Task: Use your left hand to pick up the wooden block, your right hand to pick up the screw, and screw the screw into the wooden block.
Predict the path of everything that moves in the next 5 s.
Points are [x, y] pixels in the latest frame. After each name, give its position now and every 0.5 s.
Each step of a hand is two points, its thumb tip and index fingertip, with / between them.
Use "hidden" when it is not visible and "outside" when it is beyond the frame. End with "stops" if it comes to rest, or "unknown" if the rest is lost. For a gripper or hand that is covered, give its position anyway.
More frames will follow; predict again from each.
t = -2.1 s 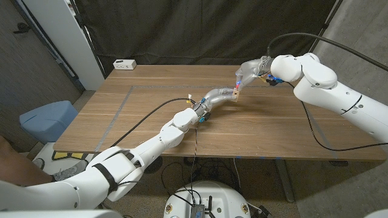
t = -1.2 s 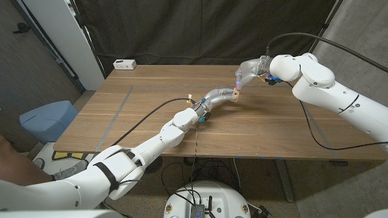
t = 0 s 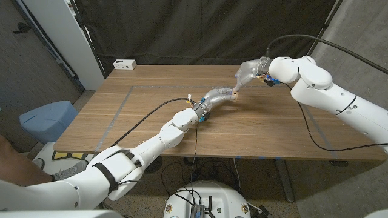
right robot hand: [238, 84]/[236, 90] [239, 85]/[234, 91] [240, 86]/[233, 89] [241, 86]/[232, 88] [242, 87]/[232, 86] [241, 87]/[229, 85] [242, 84]/[229, 83] [242, 81]/[231, 79] [243, 79]/[233, 76] [244, 78]/[233, 74] [245, 77]/[233, 72]

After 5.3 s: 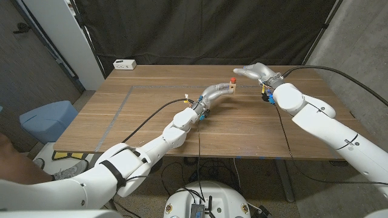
right robot hand: [246, 76]/[233, 70] [246, 77]/[235, 69] [246, 78]/[237, 67] [246, 78]/[238, 66] [246, 79]/[239, 65] [244, 80]/[239, 66] [243, 82]/[239, 67] [242, 83]/[239, 69] stops

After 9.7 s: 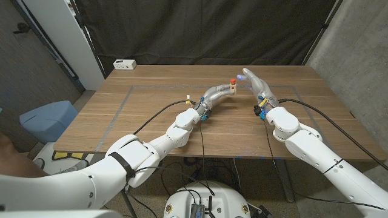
robot's right hand: [241, 72] [238, 73] [237, 74] [237, 75] [238, 75] [238, 76] [238, 77] [236, 78] [235, 78] [240, 76] [242, 74]

